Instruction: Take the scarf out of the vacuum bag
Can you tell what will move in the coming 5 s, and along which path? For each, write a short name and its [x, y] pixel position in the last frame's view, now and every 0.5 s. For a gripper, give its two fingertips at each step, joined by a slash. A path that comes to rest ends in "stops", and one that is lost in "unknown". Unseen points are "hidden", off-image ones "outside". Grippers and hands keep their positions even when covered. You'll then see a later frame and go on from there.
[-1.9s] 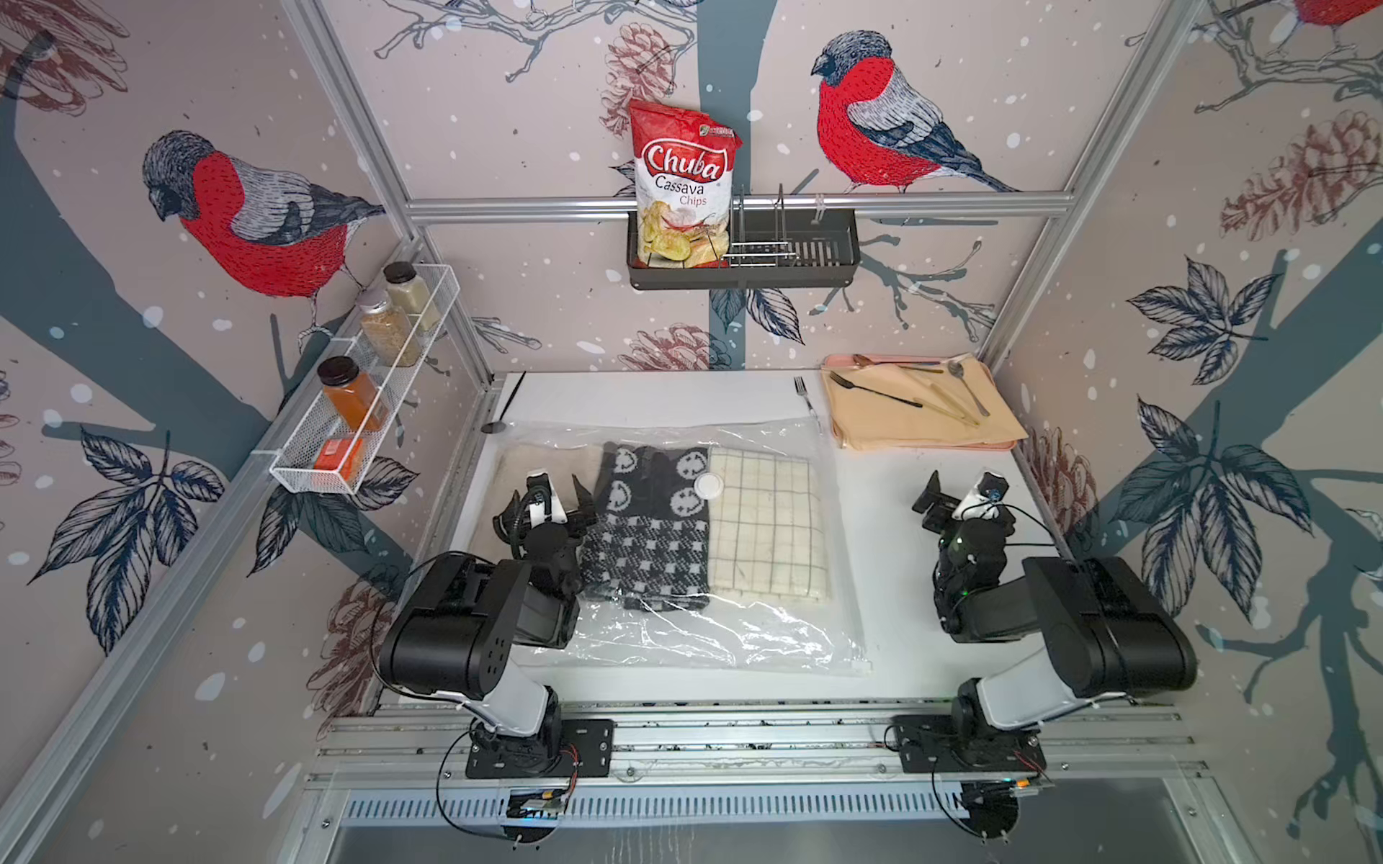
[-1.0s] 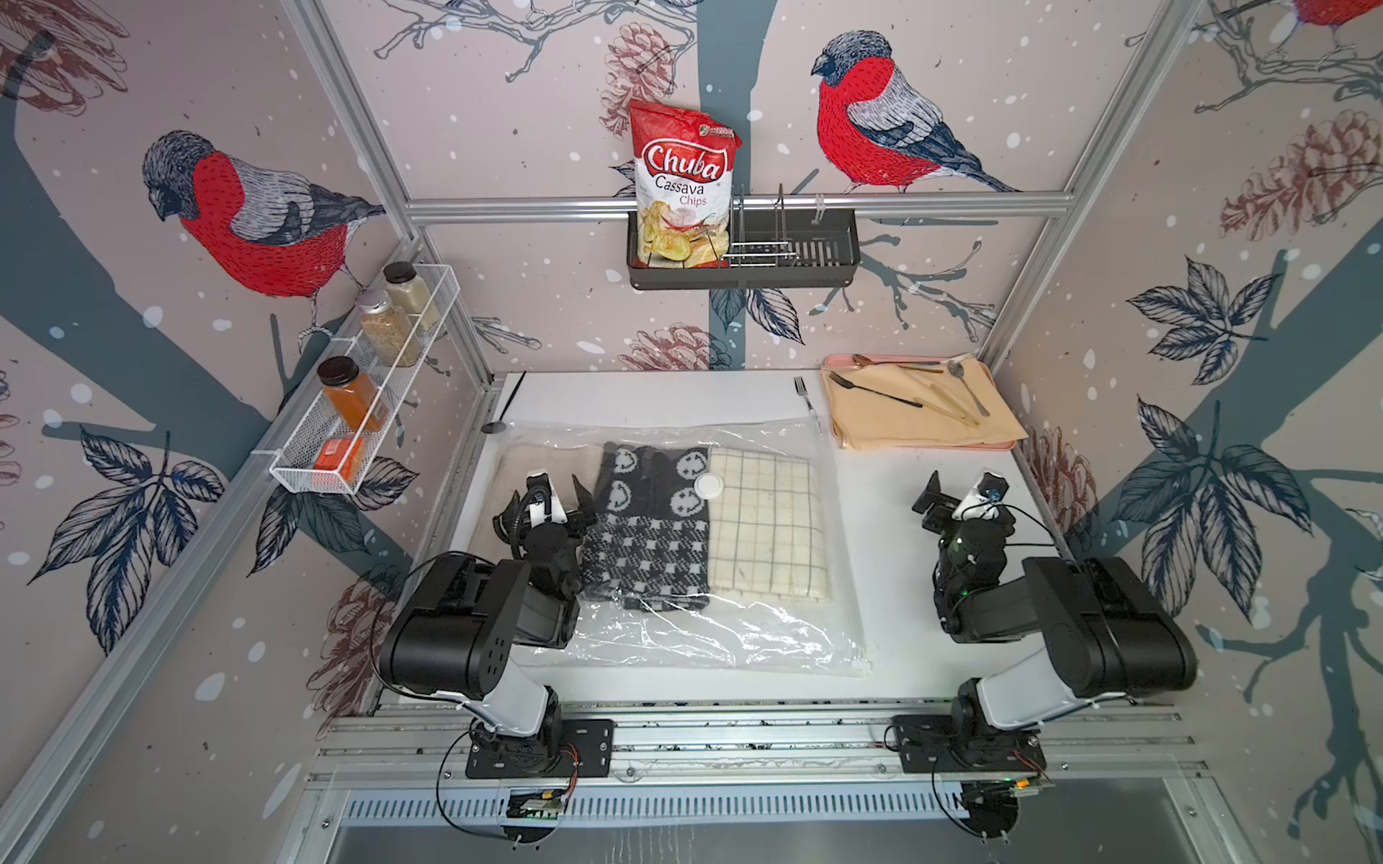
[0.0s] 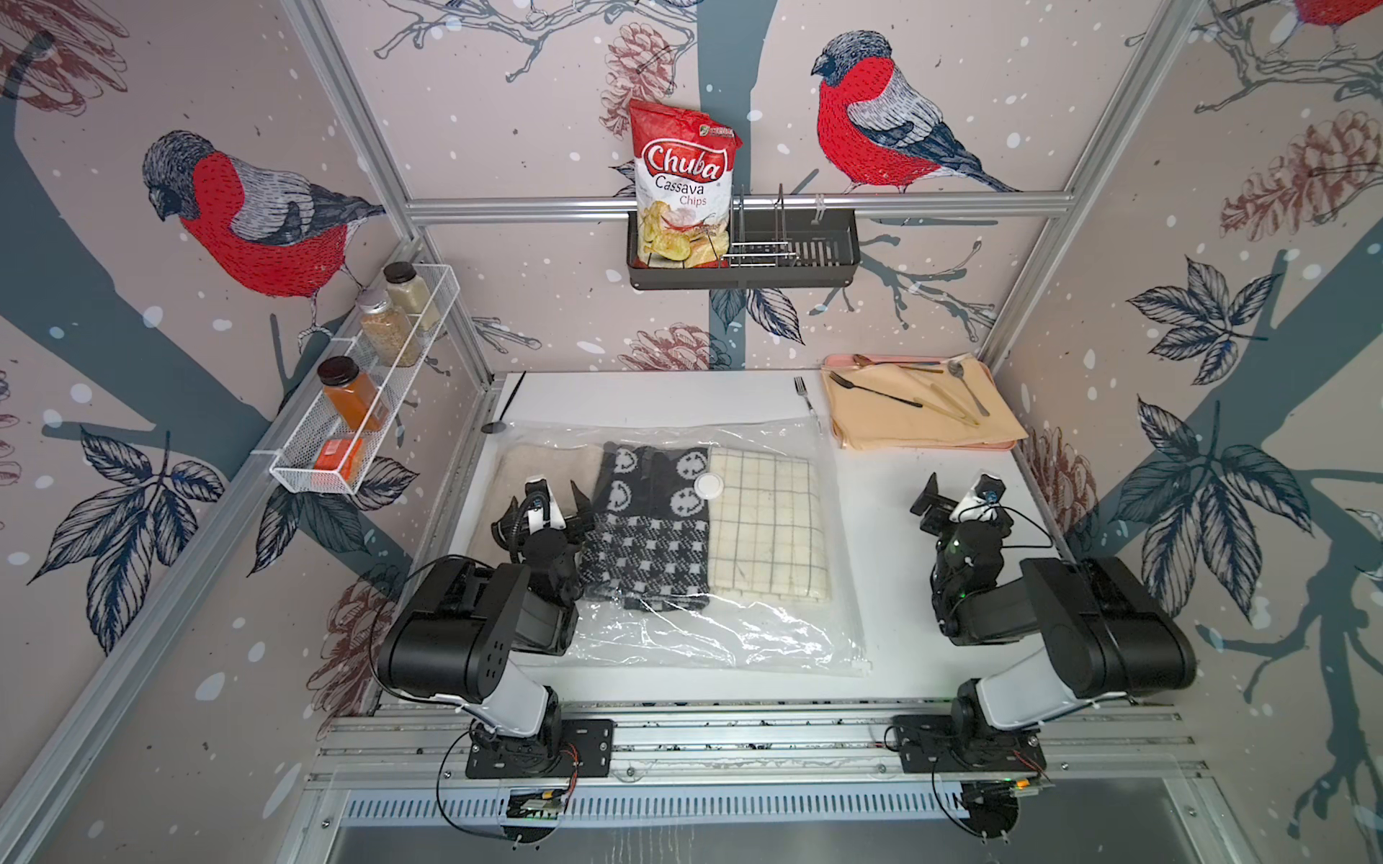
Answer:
robot's left gripper: [517, 499]/[571, 486] [517, 497]/[575, 481] [536, 466]/[590, 441] [549, 443]/[605, 416] [575, 454]/[633, 437] [575, 447]/[633, 425] [602, 435]/[659, 419] [623, 426]/[680, 413] [630, 433]/[684, 420] [654, 436]/[704, 427] [709, 462]/[760, 463]
robot's right gripper: [934, 476]/[987, 495] [905, 455]/[964, 466] [861, 421]/[916, 442] [881, 408]/[929, 429] [916, 407]/[952, 433] [870, 381]/[913, 404] [830, 419]/[884, 427] [873, 431]/[913, 448] [826, 451]/[843, 458] [816, 462]/[832, 469] [823, 452]/[823, 452]

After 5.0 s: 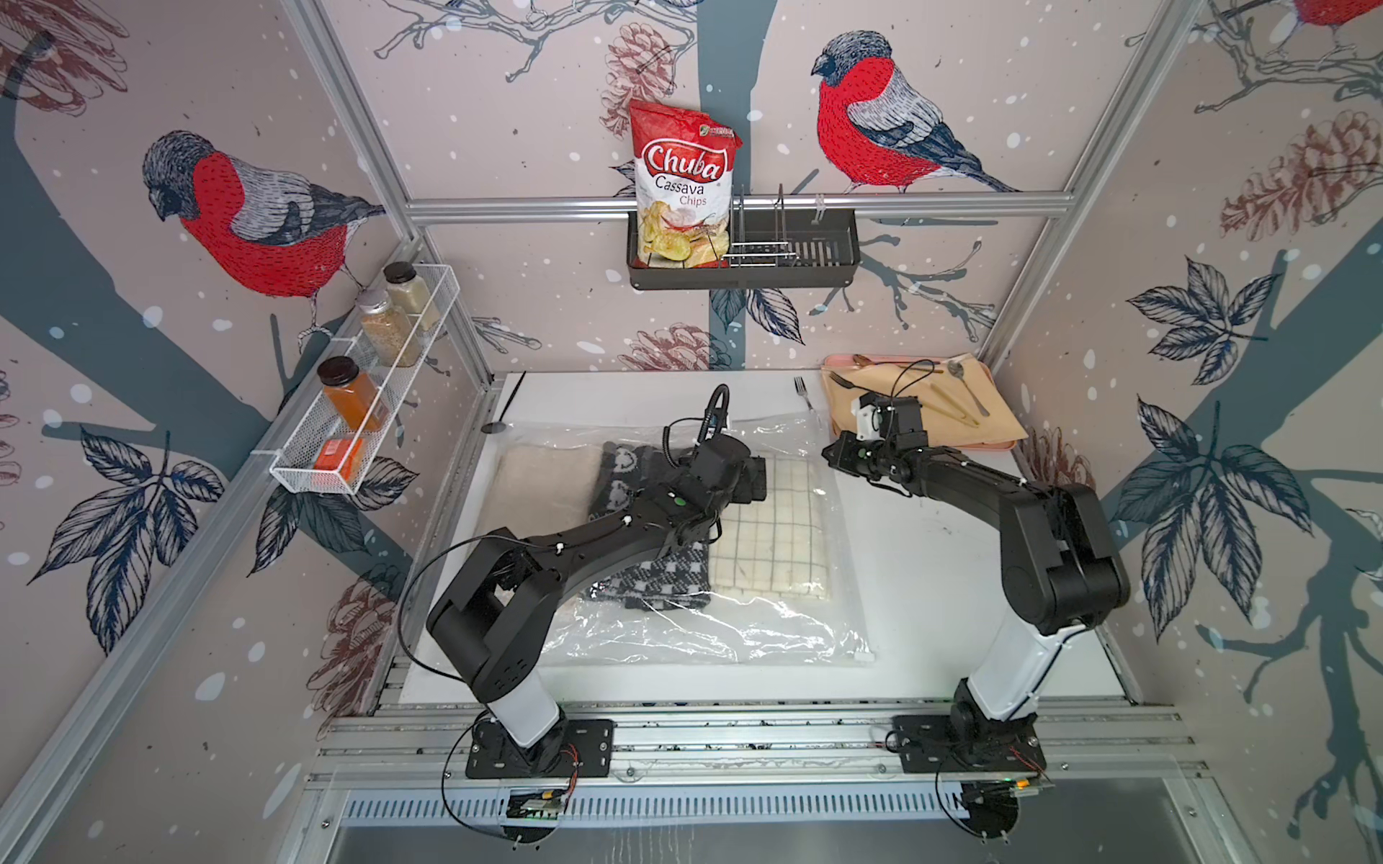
robot's left gripper: [709, 462]/[760, 463] [767, 482]/[820, 489] [789, 497]/[843, 503] [792, 506]/[845, 512] [791, 504]/[792, 505] [767, 503]/[768, 503] [757, 516]/[758, 516] [759, 518]/[760, 518] [765, 519]/[766, 519] [765, 498]/[765, 498] [750, 505]/[751, 505]
robot's right gripper: [823, 452]/[823, 452] [808, 443]/[809, 443] [813, 446]/[814, 446] [810, 440]/[810, 441] [812, 442]/[813, 442] [823, 461]/[843, 471] [806, 510]/[826, 520] [789, 507]/[804, 516] [792, 515]/[793, 515] [799, 504]/[802, 505] [817, 498]/[821, 498]

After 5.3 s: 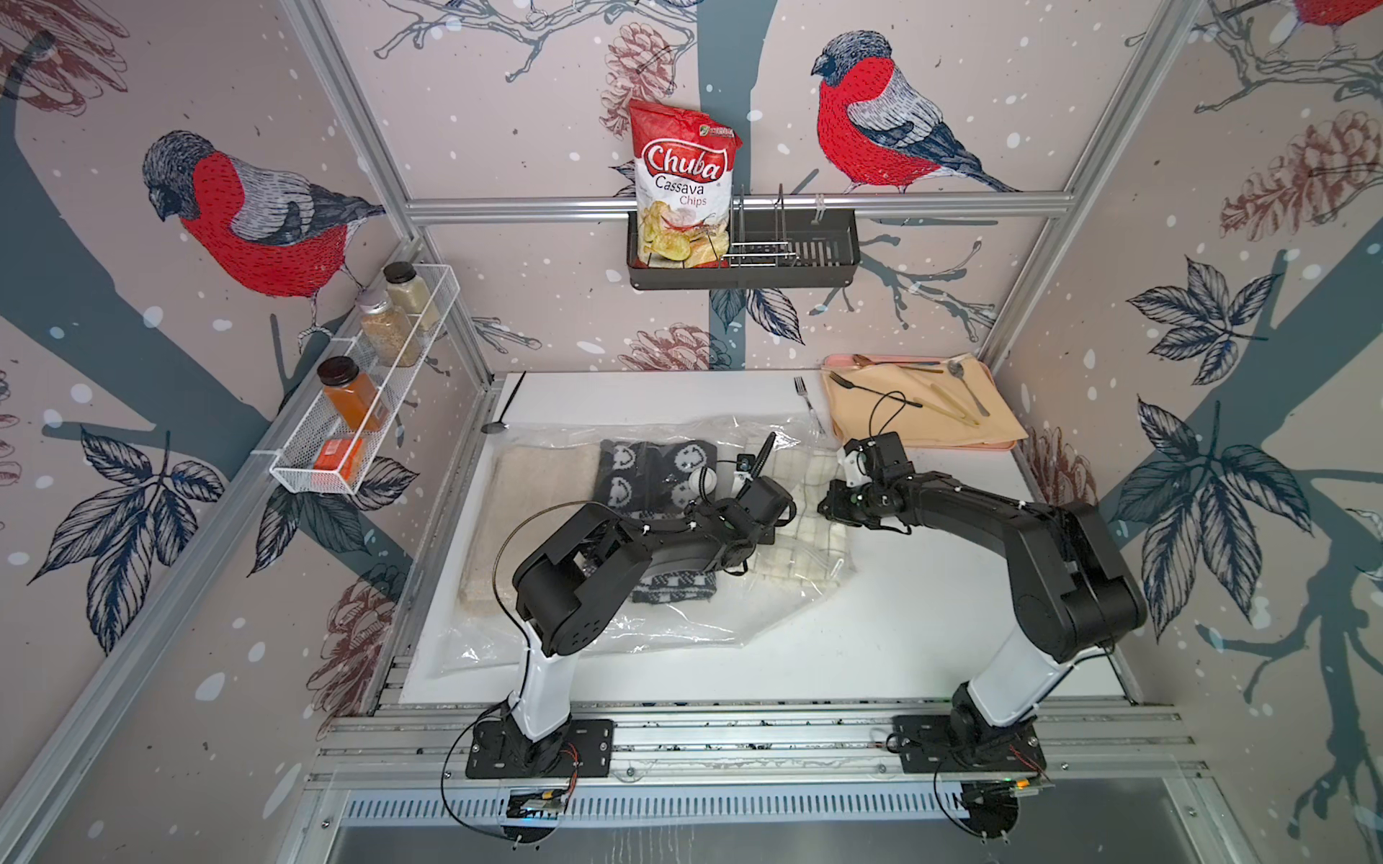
cream checked scarf: [787, 516] [787, 516] [784, 514] [784, 512] [793, 510] [834, 508] [864, 512] [886, 521] [901, 530] [909, 534] [922, 532]
robot's right gripper: [819, 509]/[822, 510] [802, 512]/[817, 519] [787, 517]/[797, 526] [792, 502]/[795, 504] [811, 510]/[815, 511] [853, 510]/[858, 510] [882, 519]/[888, 520] [910, 526]/[916, 527] [910, 497]/[968, 508] [856, 542]/[858, 542] [870, 553]/[871, 553]

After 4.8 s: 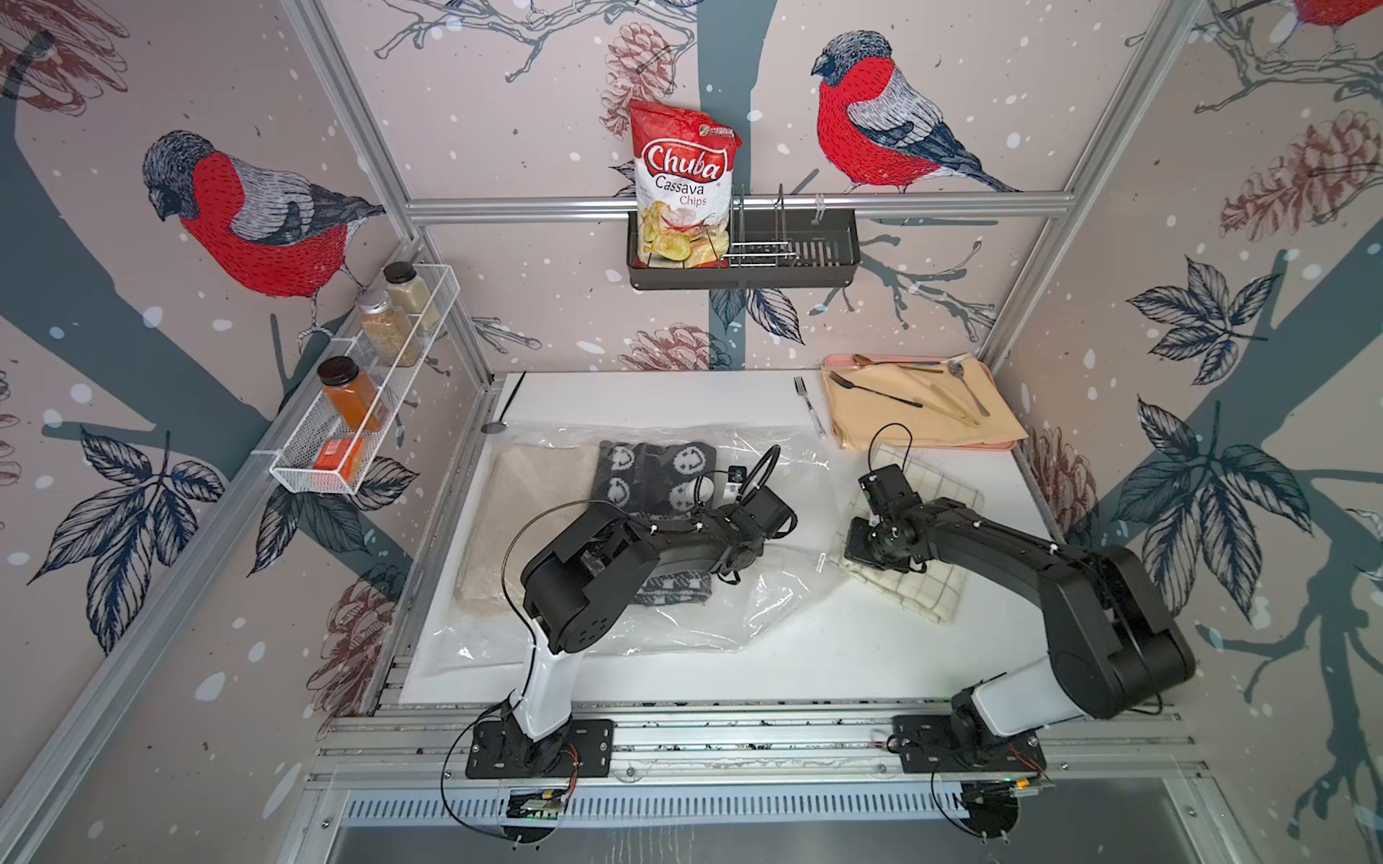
cream checked scarf: [912, 534] [934, 531] [947, 531] [951, 531] [962, 530] [966, 529] [967, 529] [971, 529] stops
robot's right gripper: [859, 556]/[860, 556] [893, 555]/[893, 556] [863, 539]/[863, 539] [875, 556]/[875, 556] [913, 572]/[913, 572] [876, 534]/[877, 535] [887, 528]/[887, 528] [903, 525]/[903, 525] [910, 524]/[910, 524] [896, 518]/[896, 518] [851, 488]/[851, 488]

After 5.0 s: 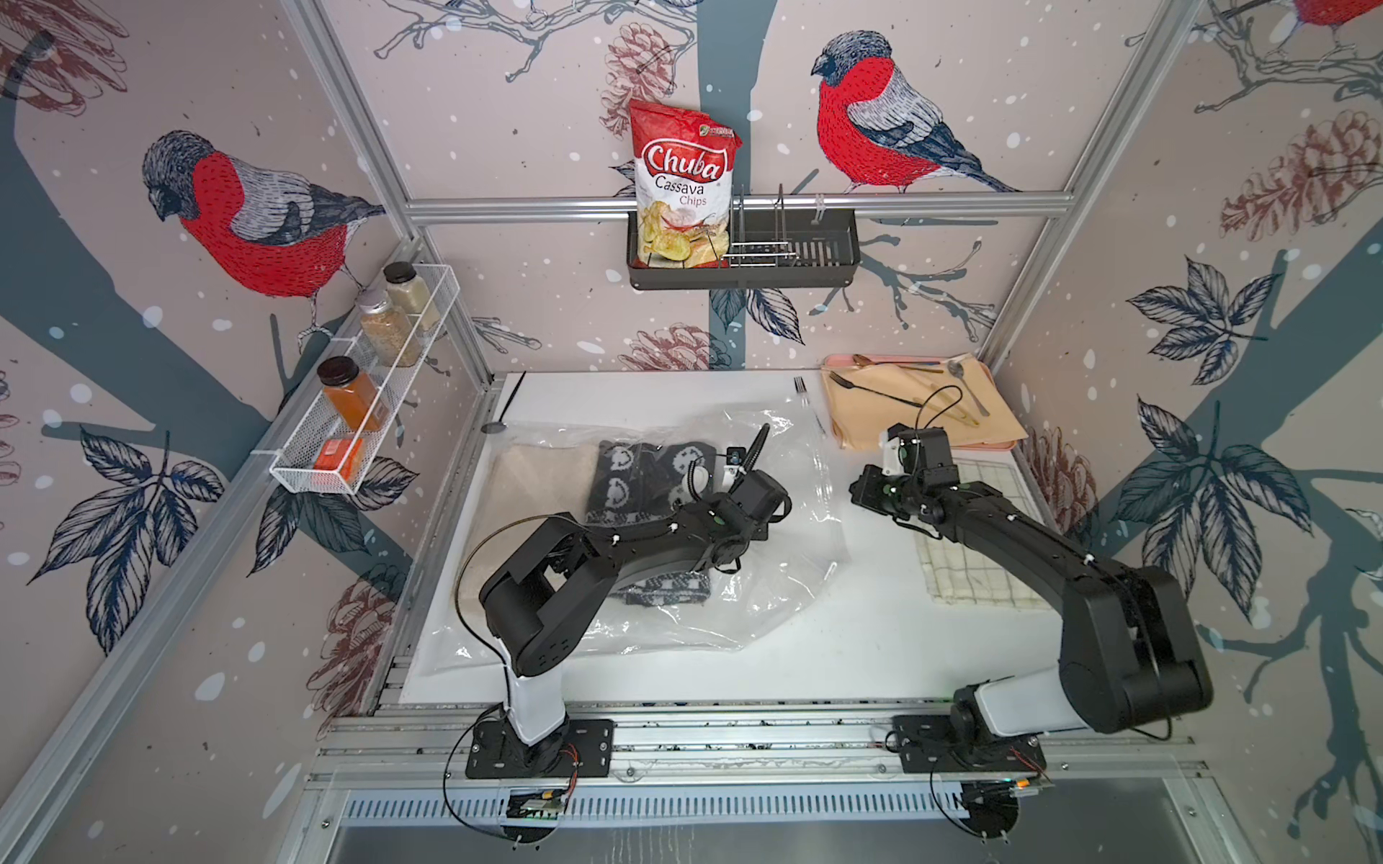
robot's left gripper: [741, 506]/[742, 506] [760, 490]/[761, 490] [767, 489]/[768, 489] [769, 489]/[770, 489] [770, 489]/[771, 489] [776, 483]/[777, 483] [778, 474]/[779, 474] stops
robot's right gripper: [851, 488]/[851, 488] [814, 506]/[814, 506] [806, 507]/[806, 507] [863, 466]/[877, 471] [859, 460]/[879, 466] [800, 493]/[800, 493] [770, 514]/[770, 514] [742, 510]/[752, 514] [733, 522]/[751, 531] [716, 520]/[733, 532] [710, 516]/[725, 528]

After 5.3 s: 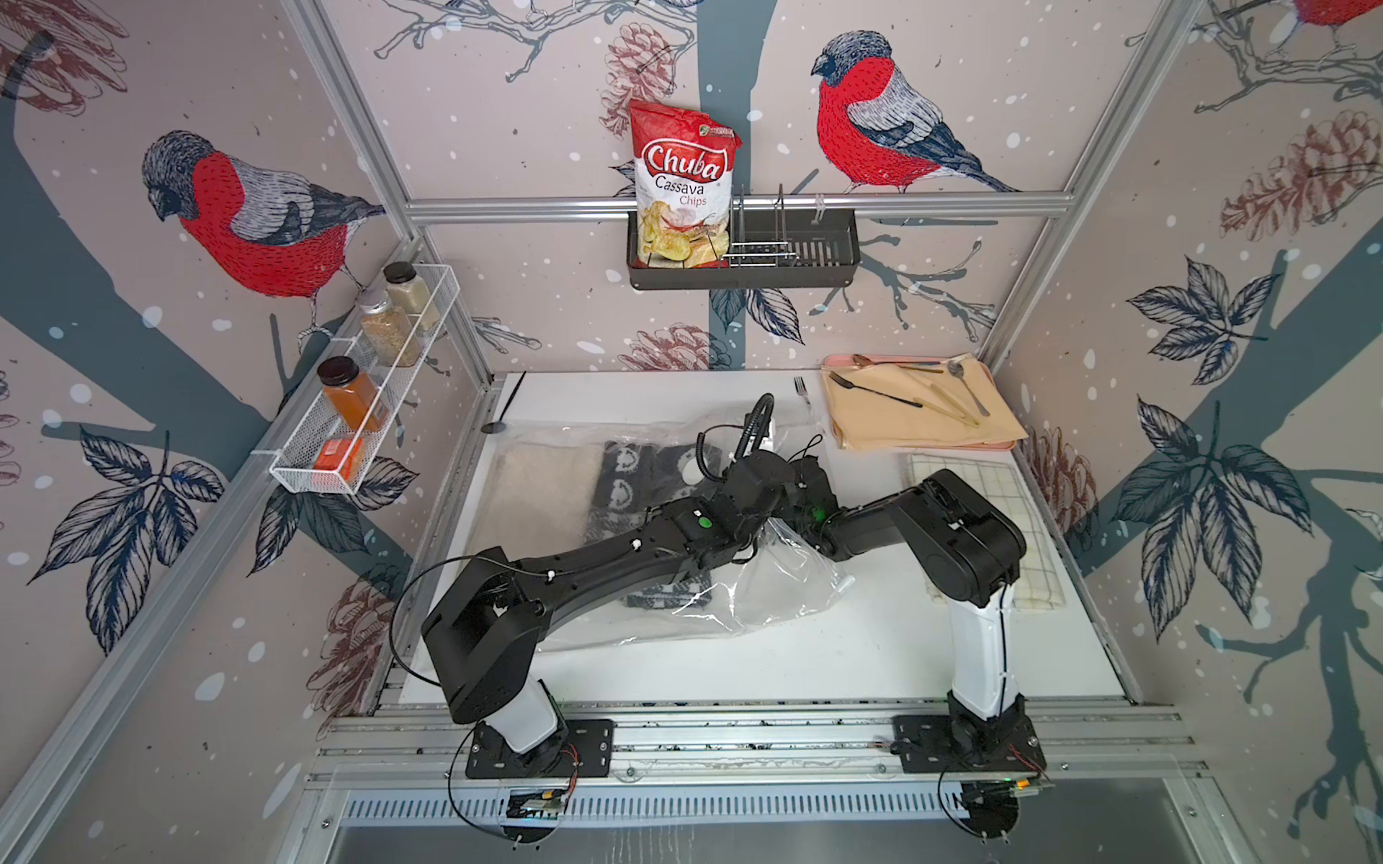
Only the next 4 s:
robot's right gripper: [706, 516]/[720, 529] [695, 512]/[709, 525] [686, 508]/[700, 520] [677, 511]/[691, 522] [666, 512]/[680, 523] [654, 511]/[667, 520] [636, 511]/[651, 519] stops

